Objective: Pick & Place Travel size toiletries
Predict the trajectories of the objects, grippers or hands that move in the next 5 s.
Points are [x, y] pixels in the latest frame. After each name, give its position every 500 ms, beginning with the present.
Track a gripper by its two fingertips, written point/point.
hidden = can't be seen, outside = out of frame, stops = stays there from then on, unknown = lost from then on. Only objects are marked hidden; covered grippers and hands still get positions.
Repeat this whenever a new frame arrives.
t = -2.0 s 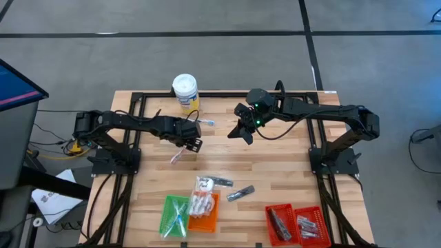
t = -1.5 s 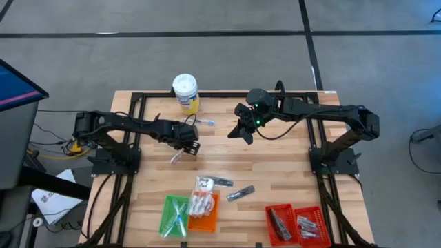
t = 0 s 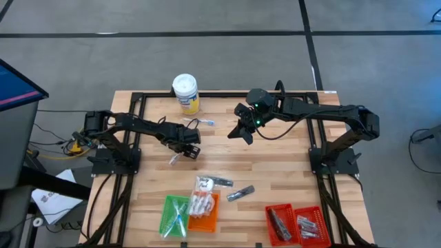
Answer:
wrapped pink toothbrush: [180, 154] [182, 152] [184, 151] [186, 145] [196, 127] [205, 121] [207, 120] stops
robot's left gripper: [181, 150]/[188, 153] [183, 151]/[187, 152] [186, 150]/[187, 151] [188, 140]/[189, 140] [197, 124]/[197, 124] [206, 115]/[206, 115] [211, 115]/[211, 115] stops
robot's right gripper: [228, 137]/[228, 137] [228, 137]/[228, 137] [228, 137]/[228, 137] [228, 137]/[228, 137] [224, 134]/[224, 133] [219, 128]/[218, 125] [217, 117]/[216, 114] [213, 111]/[213, 108] [206, 112]/[206, 108] [206, 114]/[206, 110] [206, 112]/[206, 112]

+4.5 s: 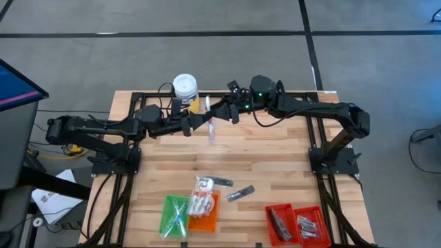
wrapped pink toothbrush: [209, 119] [210, 120] [210, 119] [212, 114] [213, 110] [215, 112] [217, 113] [218, 113] [218, 114] [217, 113] [213, 113]
robot's left gripper: [211, 116]/[212, 116] [212, 116]/[212, 117] [212, 118]/[212, 119] [205, 113]/[205, 115] [203, 111]/[202, 112] [203, 112]/[202, 112] [203, 113]/[202, 111] [212, 128]/[212, 124] [213, 117]/[211, 112] [213, 114]/[210, 106] [212, 112]/[209, 105]
robot's right gripper: [206, 113]/[206, 110] [206, 112]/[206, 112] [207, 111]/[207, 111] [210, 104]/[210, 104] [211, 100]/[211, 100] [214, 107]/[214, 106] [216, 113]/[216, 113] [216, 118]/[216, 117] [216, 122]/[216, 121] [216, 121]/[216, 121] [208, 121]/[208, 120]

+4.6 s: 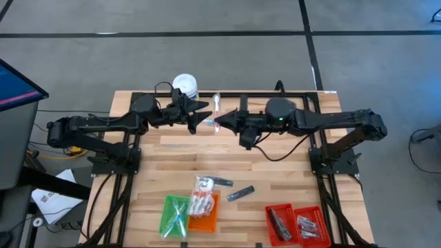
wrapped pink toothbrush: [217, 113] [212, 113] [209, 113] [209, 112] [209, 113] [209, 113] [209, 113] [210, 124] [210, 138] [211, 152] [194, 175]
robot's left gripper: [212, 113]/[209, 105] [213, 113]/[210, 106] [215, 117]/[213, 111] [214, 114]/[214, 113] [214, 114]/[214, 113] [214, 113]/[214, 113] [214, 113]/[213, 112] [213, 113]/[213, 113] [214, 120]/[214, 119] [215, 153]/[215, 153] [197, 191]/[197, 191]
robot's right gripper: [215, 122]/[215, 121] [208, 121]/[208, 120] [206, 121]/[206, 120] [207, 119]/[206, 117] [207, 119]/[208, 112] [208, 123]/[209, 113] [216, 120]/[217, 110] [229, 122]/[231, 110] [236, 122]/[238, 111] [235, 121]/[237, 112] [236, 126]/[237, 118]

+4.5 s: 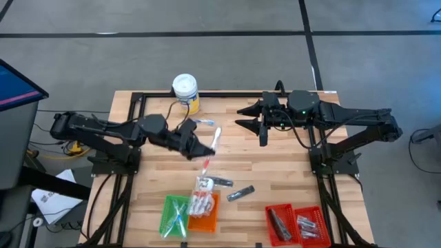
wrapped pink toothbrush: [211, 152] [194, 175] [177, 199] [164, 218] [168, 221] [170, 222] stops
robot's left gripper: [215, 153]/[215, 153] [197, 191]/[197, 191] [174, 208]/[174, 208] [162, 223]/[163, 223] [168, 222]/[168, 222] [170, 224]/[171, 224] [168, 220]/[172, 223] [168, 217]/[173, 221] [178, 192]/[182, 193] [183, 183]/[187, 184] [189, 175]/[192, 176]
robot's right gripper: [235, 121]/[237, 112] [236, 126]/[237, 118] [236, 126]/[237, 118] [231, 129]/[233, 121] [226, 136]/[228, 128] [226, 136]/[228, 128] [226, 136]/[228, 128] [226, 135]/[228, 128] [226, 135]/[228, 128] [231, 150]/[232, 143] [237, 162]/[238, 158]

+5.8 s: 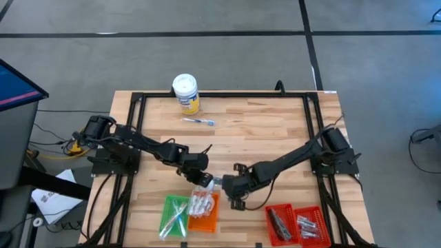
clear packet of white cotton items: [205, 184] [205, 184] [205, 184] [205, 184] [205, 184] [206, 180] [208, 169] stops
wrapped dark comb: [218, 181] [218, 181] [218, 180] [218, 176] [220, 167] [221, 163] [223, 160] [224, 159] stops
wrapped dark comb: [240, 193] [240, 193] [240, 193] [240, 193] [240, 193] [240, 193] [240, 193] [240, 193] [235, 187] [233, 182] [232, 176]
robot's left gripper: [203, 185]/[203, 185] [204, 181]/[204, 181] [201, 180]/[201, 180] [203, 172]/[203, 172] [203, 179]/[203, 179] [203, 183]/[203, 183] [207, 163]/[207, 163] [211, 155]/[211, 155] [212, 156]/[212, 156] [212, 141]/[212, 141] [211, 142]/[211, 142]
robot's right gripper: [230, 190]/[230, 190] [229, 184]/[229, 184] [229, 185]/[229, 185] [232, 179]/[232, 179] [235, 164]/[235, 164] [231, 159]/[231, 159] [241, 174]/[241, 174] [249, 197]/[249, 197] [245, 193]/[245, 193] [237, 167]/[237, 167] [232, 152]/[232, 152]

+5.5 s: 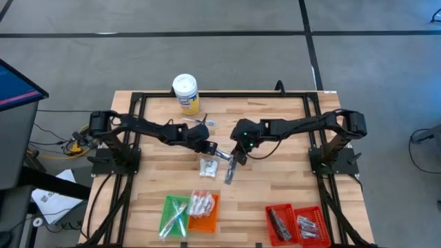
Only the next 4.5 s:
robot's left gripper: [211, 148]/[211, 148] [210, 147]/[210, 147] [209, 147]/[209, 147] [209, 151]/[209, 151] [211, 151]/[211, 151] [217, 152]/[218, 153] [215, 158]/[215, 160] [214, 155]/[214, 155] stops

